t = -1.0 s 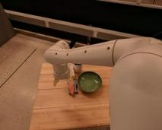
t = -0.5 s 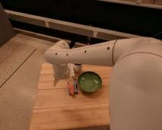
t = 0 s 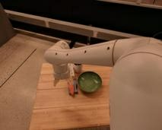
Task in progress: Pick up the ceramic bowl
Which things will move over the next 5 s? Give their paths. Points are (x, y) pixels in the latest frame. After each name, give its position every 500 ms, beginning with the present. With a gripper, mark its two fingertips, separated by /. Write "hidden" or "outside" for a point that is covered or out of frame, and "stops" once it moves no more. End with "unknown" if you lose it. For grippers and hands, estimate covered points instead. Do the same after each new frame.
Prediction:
robot's right gripper: (56, 85)/(72, 83) (56, 85)/(72, 83) (56, 85)/(72, 83) (60, 79)/(75, 77) (69, 71)/(84, 71) (74, 74)/(88, 75) (80, 76)/(93, 77) (79, 74)/(92, 75) (76, 72)/(88, 73) (77, 74)/(89, 75) (74, 75)/(85, 76)

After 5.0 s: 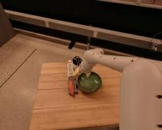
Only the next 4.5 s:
green ceramic bowl: (90, 82) (90, 82) (90, 82) (89, 82) (89, 82) (88, 80) (88, 77) (83, 75) (76, 72) (73, 68)
orange and grey stapler: (73, 87) (73, 87) (73, 87) (73, 87) (73, 86) (72, 83) (71, 82) (71, 82) (71, 82) (70, 83)
small white bottle: (71, 69) (71, 69) (71, 69) (71, 69) (71, 69) (71, 67) (70, 67) (69, 67) (67, 68) (65, 70)
white cup with black contents: (78, 64) (78, 64) (78, 64) (78, 64) (78, 64) (77, 64) (77, 63) (75, 62) hidden (76, 59)
robot's right gripper: (74, 75)/(85, 76) (69, 79)/(81, 79) (72, 79)/(84, 79) (74, 81)/(85, 81) (76, 81)/(82, 81) (78, 79)/(79, 79) (76, 76)/(77, 76) (71, 73)/(72, 73) (65, 69)/(66, 69) (62, 60)/(63, 60)

